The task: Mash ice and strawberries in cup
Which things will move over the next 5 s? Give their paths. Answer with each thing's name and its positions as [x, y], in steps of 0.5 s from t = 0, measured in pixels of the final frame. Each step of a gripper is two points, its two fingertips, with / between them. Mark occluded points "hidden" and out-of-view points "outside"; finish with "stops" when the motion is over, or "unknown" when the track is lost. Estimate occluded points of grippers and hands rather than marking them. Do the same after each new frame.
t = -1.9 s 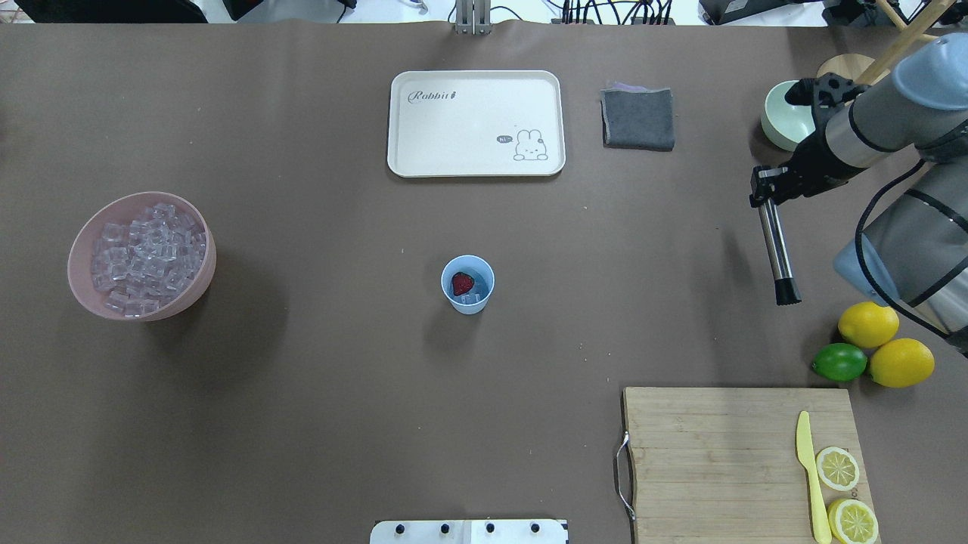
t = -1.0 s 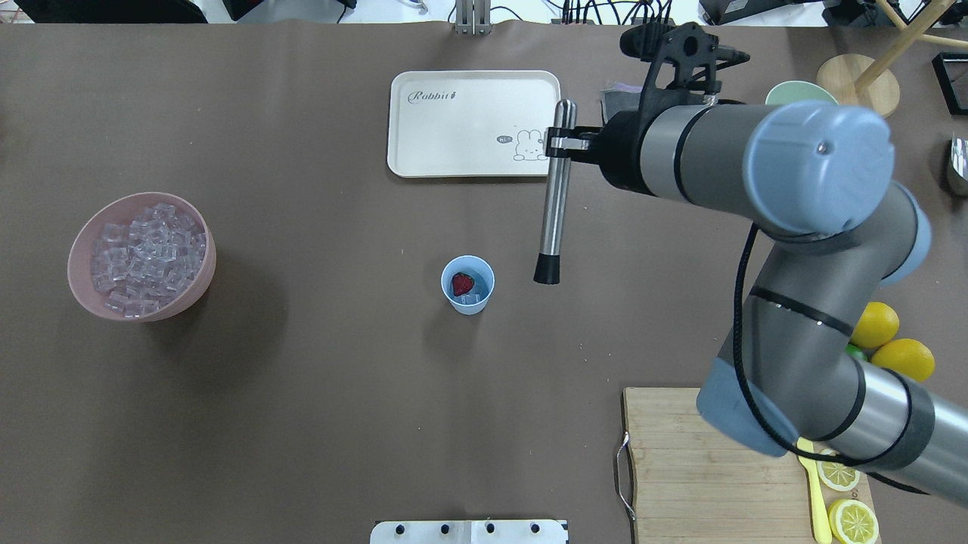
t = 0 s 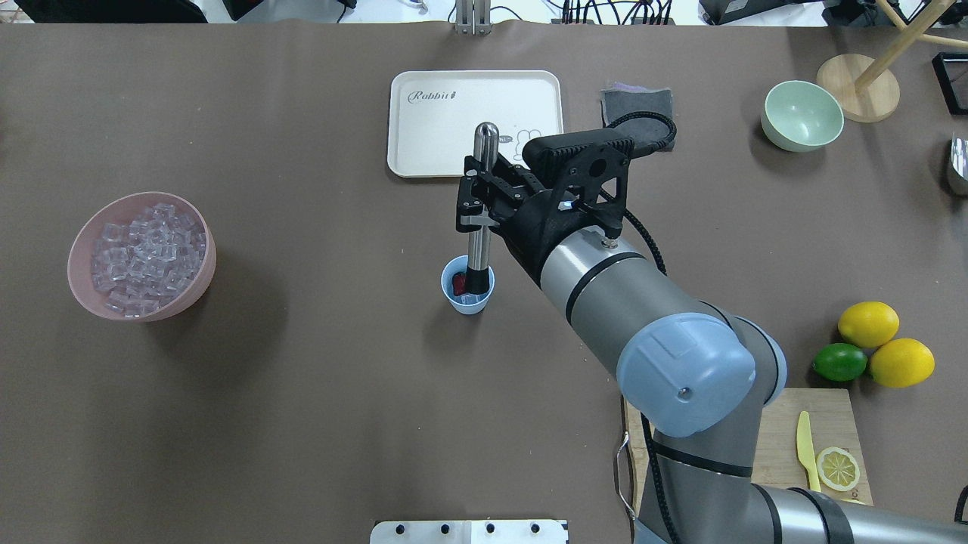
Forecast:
steel muddler with black tip: [481, 210] [451, 205] [454, 207] [460, 217] [459, 233] [458, 234] [457, 227] [457, 223] [459, 233] [462, 207] [511, 163]
robot's right gripper: [466, 162]/[488, 159] [433, 159]/[454, 155] [436, 165]/[456, 160] [443, 172]/[463, 168] [443, 197]/[461, 192] [434, 195]/[453, 190] [428, 175]/[448, 169] [440, 182]/[459, 176] [441, 195]/[459, 189] [432, 164]/[451, 158] [492, 112]/[512, 105]

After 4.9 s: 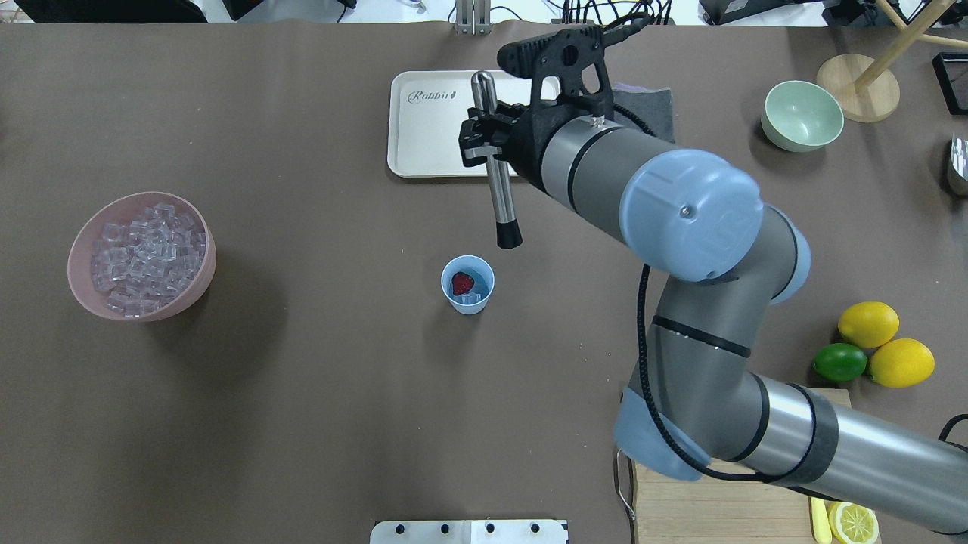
steel muddler with black tip: [496, 162] [586, 167] [694, 207] [768, 245] [779, 256] [784, 264] stops
robot's right gripper: [477, 116]/[497, 110] [602, 134]/[620, 129] [699, 179]/[715, 177] [746, 211]/[762, 210] [764, 228]/[779, 227] [757, 233]/[784, 231] [777, 200]/[827, 199] [887, 176]/[939, 173] outside outside outside

